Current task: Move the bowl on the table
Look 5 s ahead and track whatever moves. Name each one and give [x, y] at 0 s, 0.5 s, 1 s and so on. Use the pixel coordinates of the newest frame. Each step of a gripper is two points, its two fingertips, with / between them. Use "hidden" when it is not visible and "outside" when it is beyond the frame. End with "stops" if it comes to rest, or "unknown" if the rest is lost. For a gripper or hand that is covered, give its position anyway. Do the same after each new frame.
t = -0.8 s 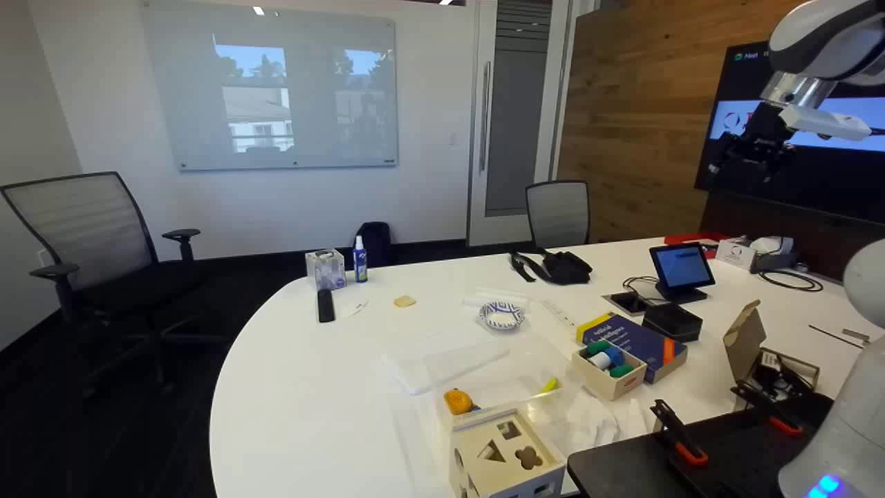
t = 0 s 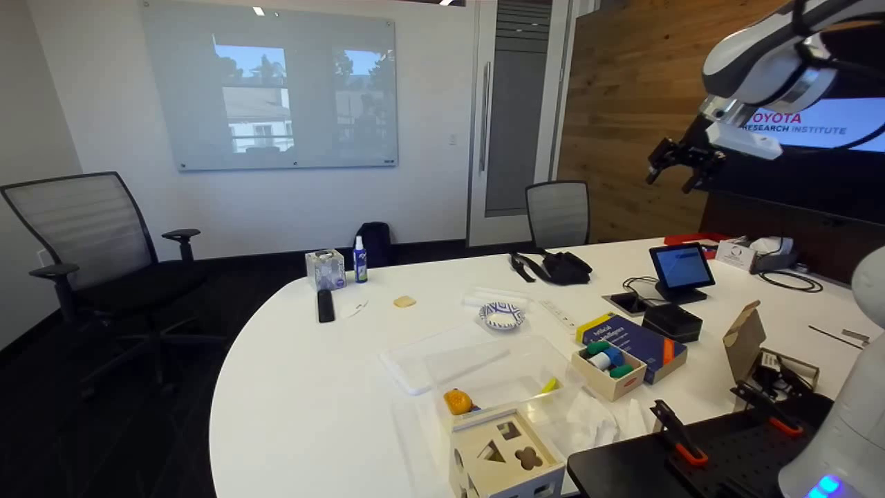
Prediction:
blue and white patterned bowl: [502, 317] [502, 317] [502, 317] [502, 317] [502, 317] [504, 318] [510, 321] [523, 328] [535, 338] [542, 344] [543, 346]
gripper: [683, 190]/[650, 182] [607, 221]/[577, 213] [565, 254]/[538, 246] [543, 287]/[518, 279] [529, 310]/[504, 303] [539, 326]/[512, 323] [551, 327]/[524, 328] [564, 336]/[536, 339] [577, 344]/[548, 349] [598, 346]/[568, 352] [621, 351]/[589, 358]

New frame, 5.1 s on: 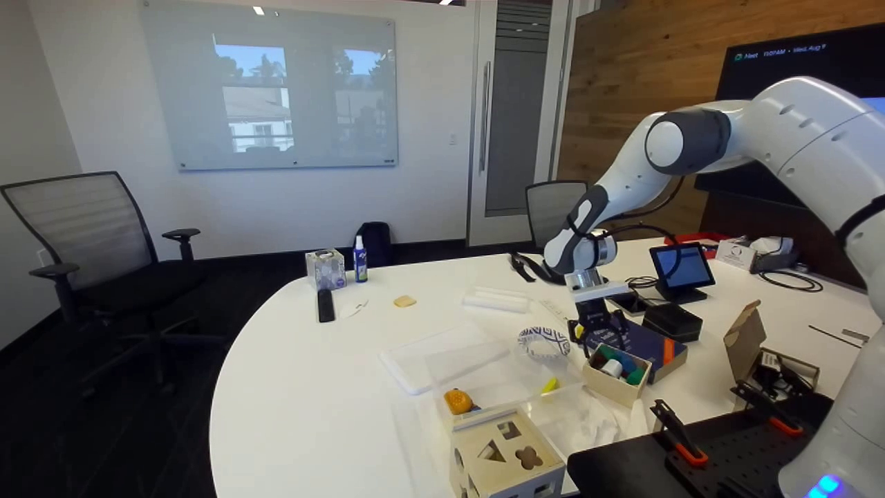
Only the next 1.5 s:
gripper: [621, 350]/[589, 357] [606, 318]/[575, 321] [584, 284]/[553, 281] [579, 272]/[548, 269]

